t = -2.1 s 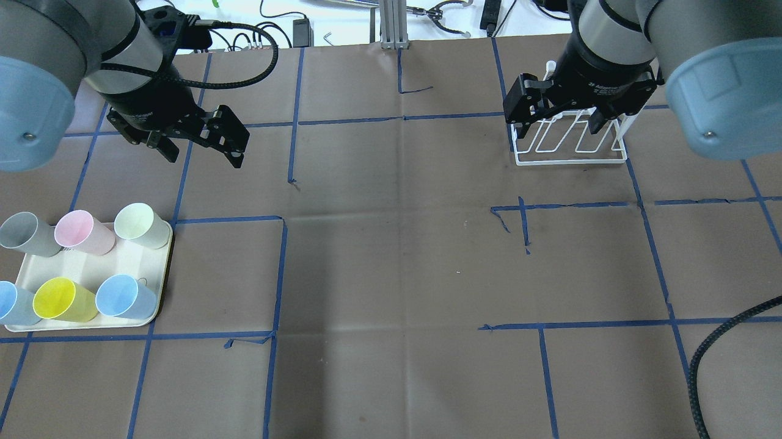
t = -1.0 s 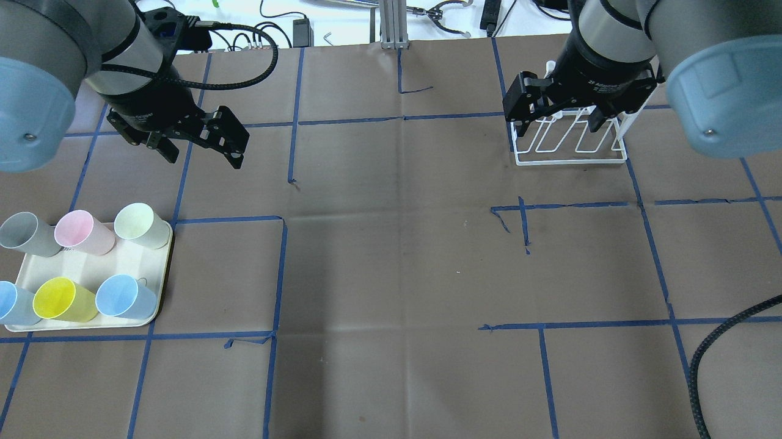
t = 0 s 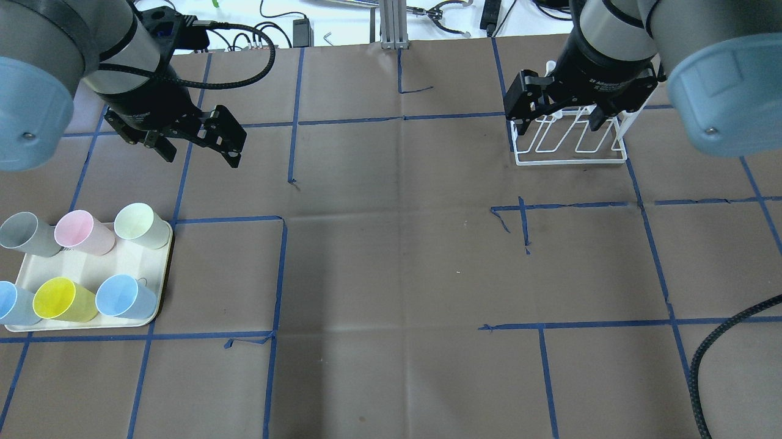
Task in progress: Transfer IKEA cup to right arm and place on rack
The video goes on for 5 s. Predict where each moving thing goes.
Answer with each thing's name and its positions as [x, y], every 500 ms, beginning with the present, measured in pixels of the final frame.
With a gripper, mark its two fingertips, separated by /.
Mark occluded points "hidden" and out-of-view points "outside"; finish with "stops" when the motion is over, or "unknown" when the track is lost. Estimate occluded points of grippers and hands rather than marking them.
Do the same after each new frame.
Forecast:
white cup: [143, 227] [143, 227] [143, 227] [143, 227] [143, 227] [143, 227] [143, 227] [141, 226] [129, 220] [119, 208] [117, 158]
robot's left gripper: [176, 158]/[234, 162] [131, 154]/[187, 159] [79, 159]/[132, 164] [86, 167]/[137, 172] [102, 205]/[149, 205] [132, 220]/[174, 220] [135, 223]/[176, 222] [147, 223]/[167, 223] [153, 221]/[154, 221] [132, 203]/[133, 203] [123, 152]/[124, 152]
robot's right gripper: [521, 130]/[587, 127] [521, 130]/[587, 127] [521, 131]/[587, 128] [520, 133]/[586, 129] [519, 134]/[585, 131] [514, 131]/[578, 129] [480, 105]/[537, 106] [452, 60]/[507, 72] [443, 21]/[486, 60] [447, 5]/[474, 61] [456, 11]/[470, 71]

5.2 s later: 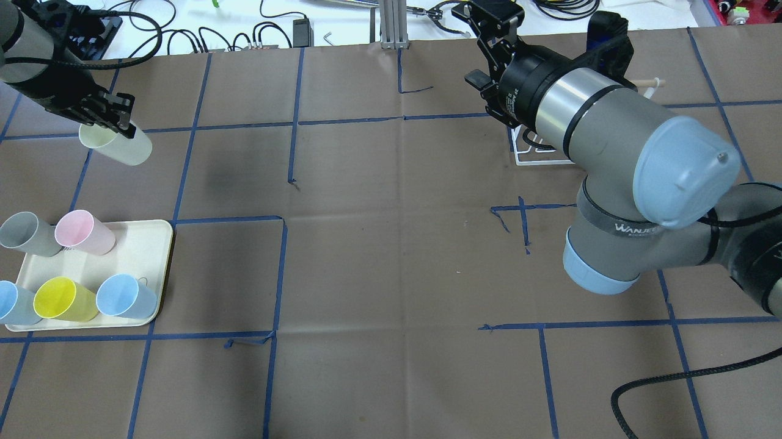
white cup: [116, 141] [179, 68] [255, 41] [327, 61] [366, 75] [380, 83] stops
robot's left gripper: [132, 135]/[133, 135] [186, 59]/[188, 59] [270, 37]/[271, 37] [328, 73]/[329, 73] [373, 91]/[374, 92] [381, 97]/[382, 98] stops
robot's right gripper: [459, 10]/[469, 72] [448, 15]/[453, 78] [436, 20]/[441, 83] [445, 44]/[448, 103] [469, 71]/[468, 128] [451, 77]/[452, 133] [426, 62]/[429, 118] [407, 60]/[410, 115] [398, 52]/[399, 108] [387, 49]/[389, 104] [384, 54]/[385, 98]

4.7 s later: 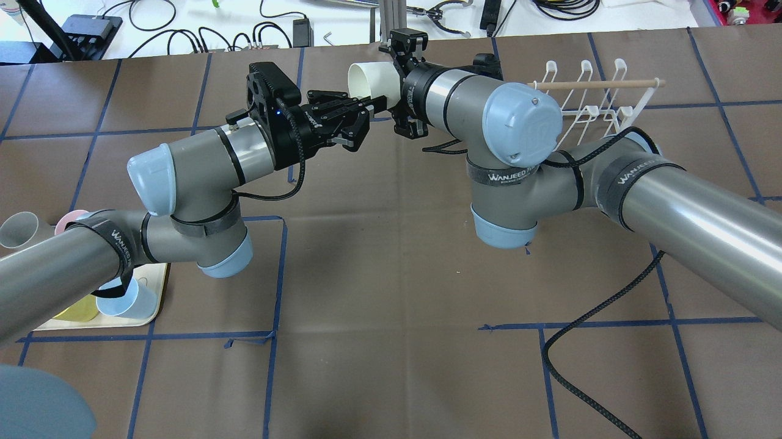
white cup: [381, 84] [381, 83] [381, 84] [382, 83] [405, 72] [455, 53] [501, 37] hidden hidden hidden [553, 56]
robot's left gripper: [384, 100]/[385, 101] [384, 101]/[385, 101] [373, 91]/[390, 105] [359, 85]/[389, 110] [302, 67]/[335, 88] [246, 41]/[286, 44] [202, 47]/[250, 35] [181, 113]/[239, 103] [181, 156]/[240, 150] [159, 203]/[216, 200] [106, 253]/[158, 252]
robot's right gripper: [385, 50]/[387, 102] [382, 57]/[384, 96] [382, 60]/[383, 95] [382, 59]/[383, 95] [394, 52]/[395, 87] [441, 32]/[446, 66] [505, 2]/[526, 24] outside outside [554, 9]/[583, 12] [547, 23]/[575, 27]

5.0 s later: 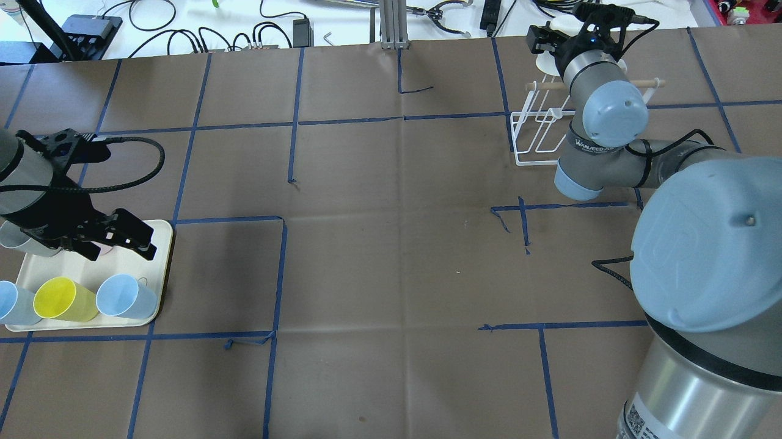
white cup: [553, 56] [550, 63] [540, 79] [541, 80] [544, 79] [544, 79] [544, 79] [544, 79] hidden hidden [544, 79]
light blue cup: [126, 298] [126, 298] [126, 298] [126, 298] [126, 298] [126, 298] [111, 284] [84, 226] [94, 137] [158, 43] [251, 5]
robot's left gripper: [104, 255]/[156, 253] [81, 272]/[133, 272] [95, 290]/[146, 289] [106, 299]/[153, 295] [116, 304]/[162, 300] [126, 303]/[154, 301] [132, 288]/[133, 287] [110, 240]/[111, 240] [90, 130]/[91, 130] [163, 29]/[164, 29] [263, 3]/[264, 3]
robot's right gripper: [547, 24]/[575, 27] [543, 34]/[571, 38] [537, 39]/[580, 45] [537, 27]/[581, 33] outside/[579, 4] outside outside outside outside outside/[485, 32] [450, 43]/[449, 102]

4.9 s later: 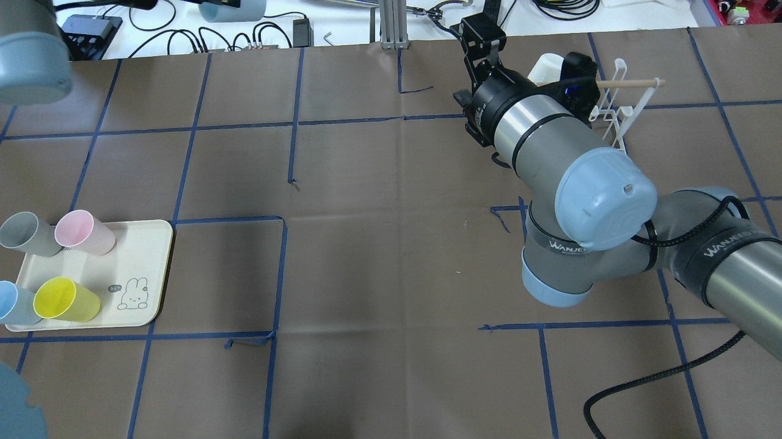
light blue cup: [232, 2] [304, 14] [343, 55] [365, 81] [368, 89] stops
robot's left gripper: [240, 2]/[241, 2] [314, 25]/[315, 26] [353, 79]/[354, 80] [370, 99]/[371, 100] [374, 107]/[375, 108] [374, 108]/[375, 109] [374, 108]/[375, 109] [375, 108]/[376, 109] [375, 107]/[376, 108] [372, 103]/[376, 107] [359, 93]/[377, 109]
robot's right gripper: [457, 30]/[459, 90] [440, 65]/[439, 123] [435, 84]/[436, 140] [414, 80]/[415, 138] [388, 76]/[391, 132] [377, 67]/[380, 123] [373, 59]/[377, 115] [373, 63]/[377, 117] [372, 67]/[375, 113] stops

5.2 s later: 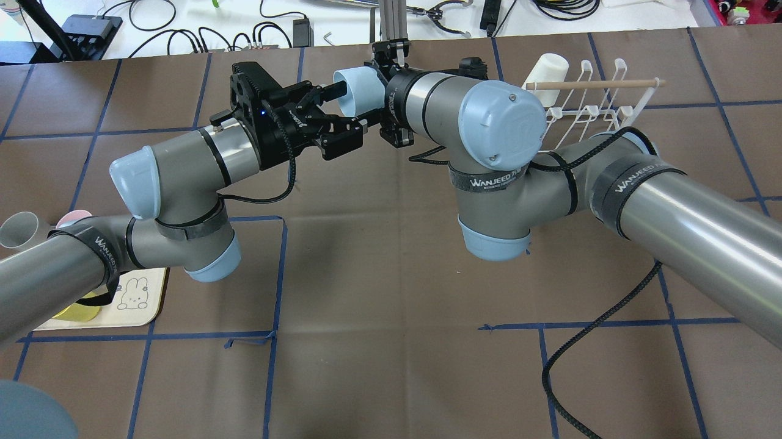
light blue cup: [367, 89] [382, 74] [432, 44] [510, 24] [584, 17] [658, 10] [639, 25] [624, 36] [616, 52] [607, 76] [610, 78]
robot's left gripper: [351, 89]/[377, 111] [302, 77]/[335, 100] [253, 65]/[290, 76] [216, 62]/[261, 61] [200, 99]/[253, 91] [183, 148]/[242, 140] [176, 164]/[237, 159] [176, 160]/[237, 154] stops
robot's right gripper: [371, 66]/[374, 108] [376, 54]/[381, 96] [437, 12]/[446, 53] outside/[539, 24] outside outside [628, 14]/[665, 11] [607, 26]/[641, 24] [603, 38]/[637, 37] [600, 42]/[645, 41] [609, 19]/[659, 16]

